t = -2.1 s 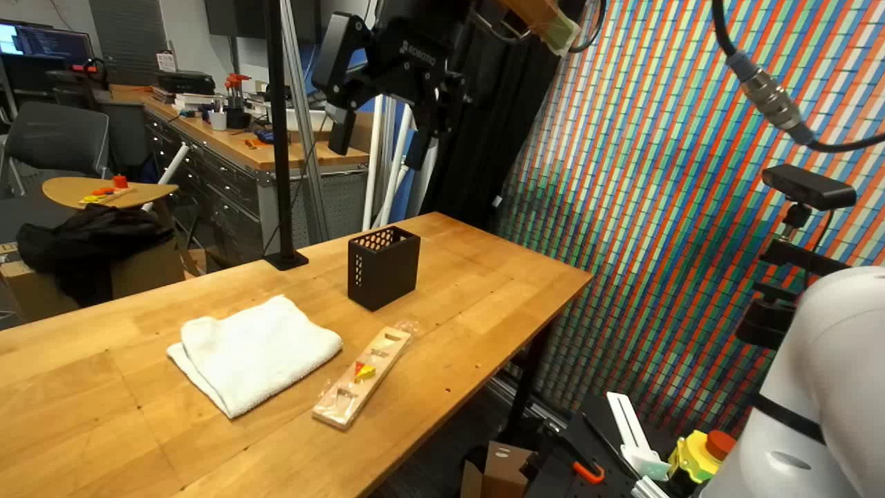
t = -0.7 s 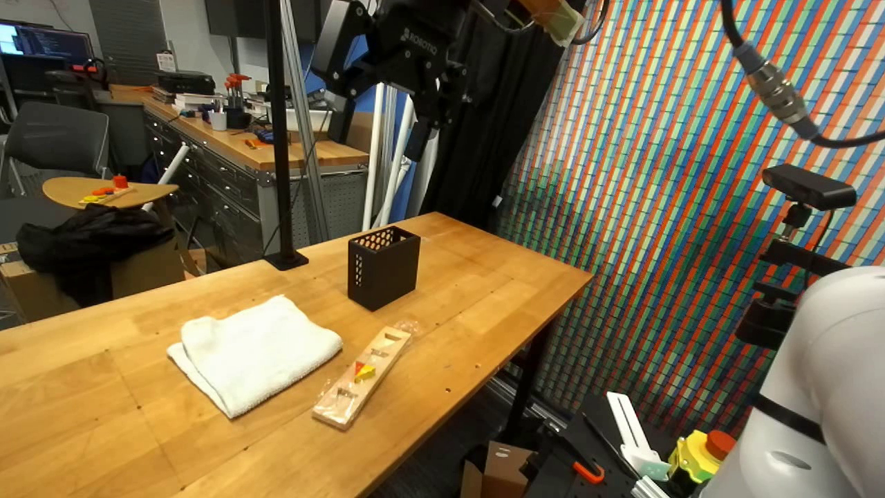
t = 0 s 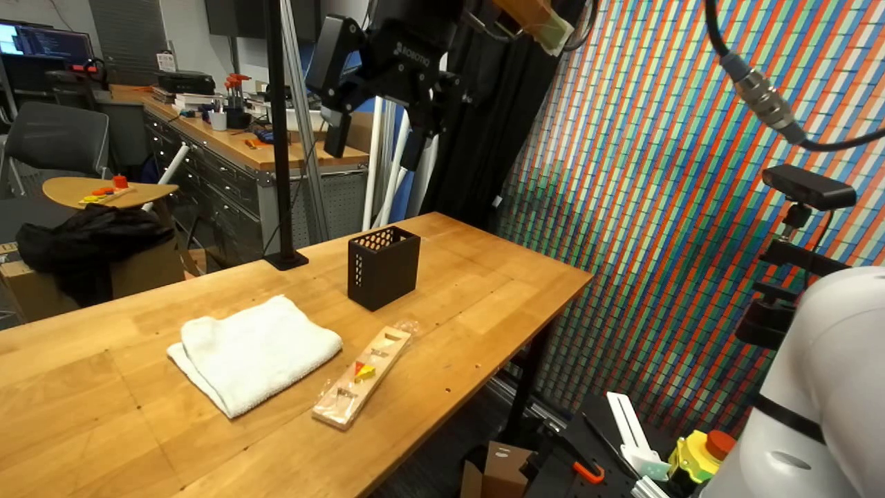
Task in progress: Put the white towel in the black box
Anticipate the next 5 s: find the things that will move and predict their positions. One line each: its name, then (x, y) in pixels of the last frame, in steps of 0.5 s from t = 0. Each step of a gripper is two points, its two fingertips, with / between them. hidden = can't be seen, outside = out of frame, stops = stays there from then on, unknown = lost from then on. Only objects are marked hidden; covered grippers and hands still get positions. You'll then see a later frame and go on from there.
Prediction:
white towel: (253, 353) (253, 353) (253, 353) (253, 353) (253, 353) (253, 353) (253, 353) (253, 353) (254, 350) (257, 344) (256, 326)
gripper: (407, 166)/(339, 154) (370, 170)/(310, 172) (318, 183)/(265, 192) (292, 208)/(244, 226) (268, 251)/(220, 274) (286, 291)/(248, 316) (288, 315)/(251, 340) (288, 326)/(252, 352) (285, 328)/(256, 348) (275, 329)/(268, 334) (273, 319)/(267, 323)

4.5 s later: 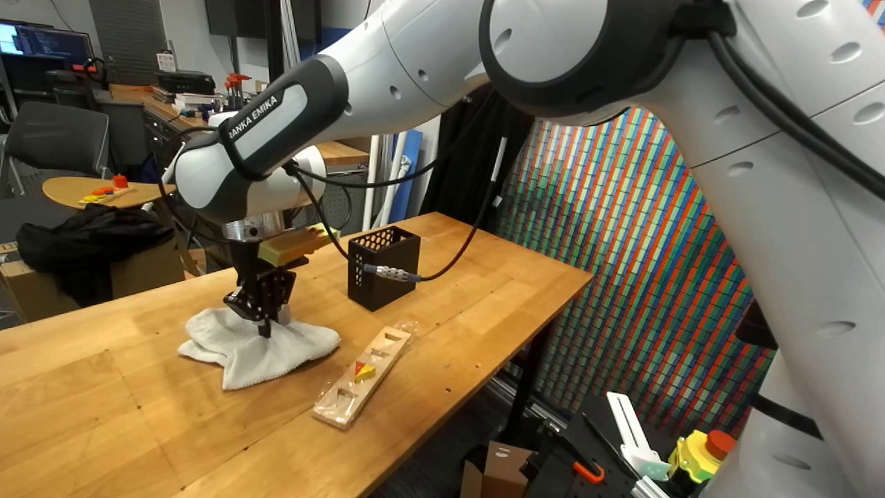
white towel: (257, 344) (256, 324) (255, 304) (282, 264) (332, 220) (379, 185) (392, 167) (385, 168) (379, 189) (373, 211) (372, 225)
gripper: (275, 329)/(269, 333) (272, 318)/(266, 321) (265, 283)/(259, 286) (290, 241)/(283, 244) (343, 195)/(338, 197) (387, 162)/(384, 164) (404, 146)/(400, 147) (393, 147)/(390, 148) (389, 169)/(386, 170) (381, 195)/(378, 197) (377, 219)/(374, 220)

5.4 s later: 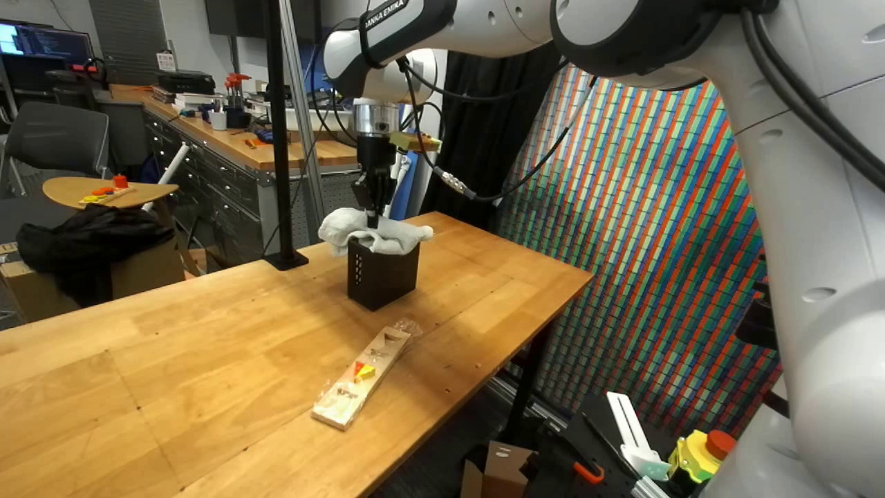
gripper: (379, 225)/(376, 227) (391, 221)/(388, 221) (387, 232)/(383, 232) (385, 243)/(382, 244) (383, 247)/(380, 248) (380, 255)/(376, 255) (379, 261)/(375, 261) (388, 262)/(372, 261) (398, 235)/(377, 235) (409, 212)/(395, 214) (398, 210)/(396, 210)

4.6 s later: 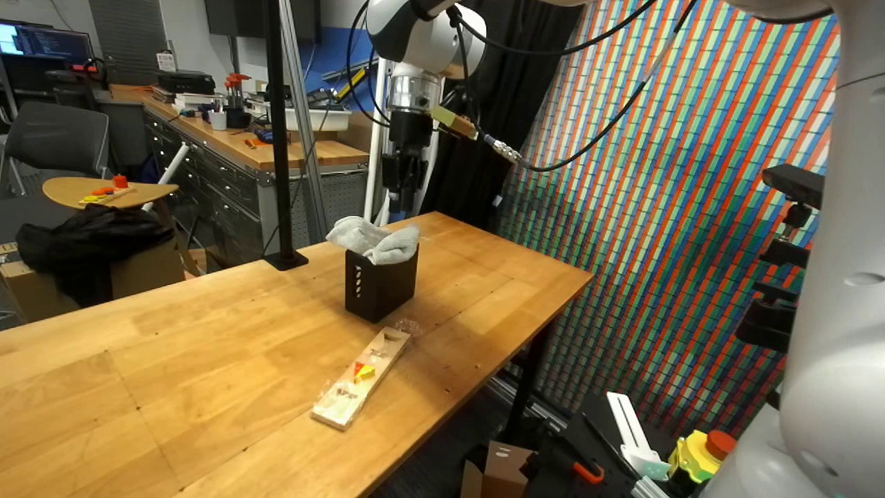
white towel: (375, 243) (375, 243) (375, 243) (375, 243) (375, 244) (373, 245) (367, 246) (360, 243) stops
gripper: (409, 210)/(397, 212) (394, 209)/(394, 209) (391, 214)/(390, 214) (394, 229)/(394, 229) (384, 235)/(383, 235) (379, 250)/(379, 250) (377, 267)/(377, 267) (367, 271)/(367, 271) (362, 268)/(361, 268) (364, 245)/(363, 245) (378, 214)/(377, 214)

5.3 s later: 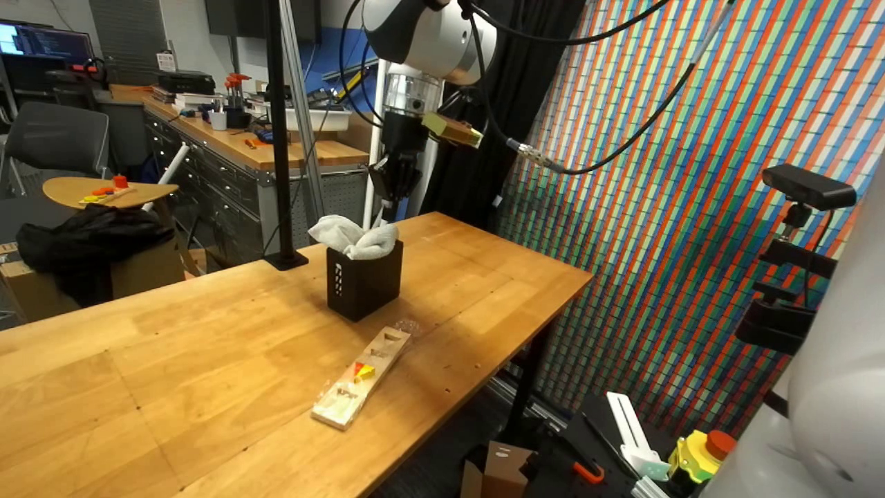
gripper: (390, 219)/(390, 219) (391, 230)/(391, 230) (389, 241)/(389, 241) (387, 238)/(387, 238) (389, 236)/(389, 237) (375, 225)/(375, 225) (377, 228)/(377, 228) (380, 230)/(380, 230) (378, 234)/(377, 234) (368, 242)/(368, 242) (363, 254)/(363, 254)

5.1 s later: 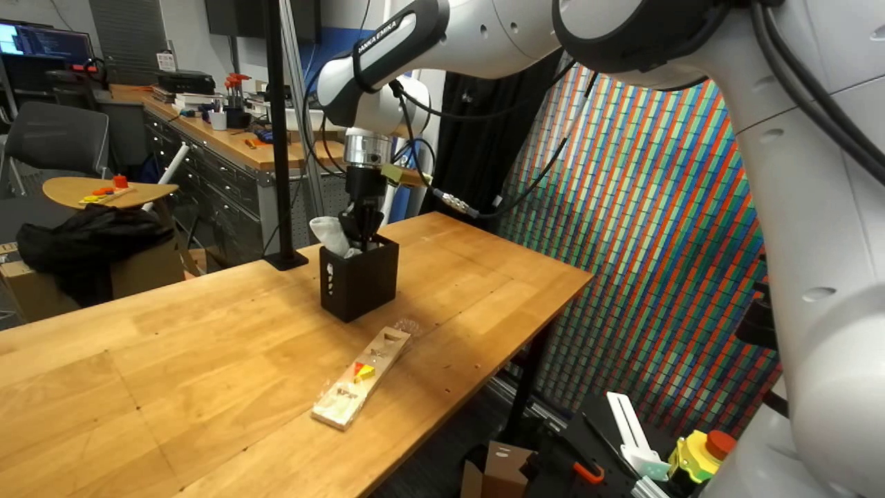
gripper: (362, 258)/(361, 258) (360, 267)/(360, 267) (361, 245)/(360, 245) (358, 205)/(358, 205) (334, 201)/(334, 201) (325, 214)/(325, 214) (323, 229)/(323, 229) (328, 247)/(328, 247) (332, 249)/(332, 249) (340, 251)/(340, 251) (346, 251)/(345, 251)

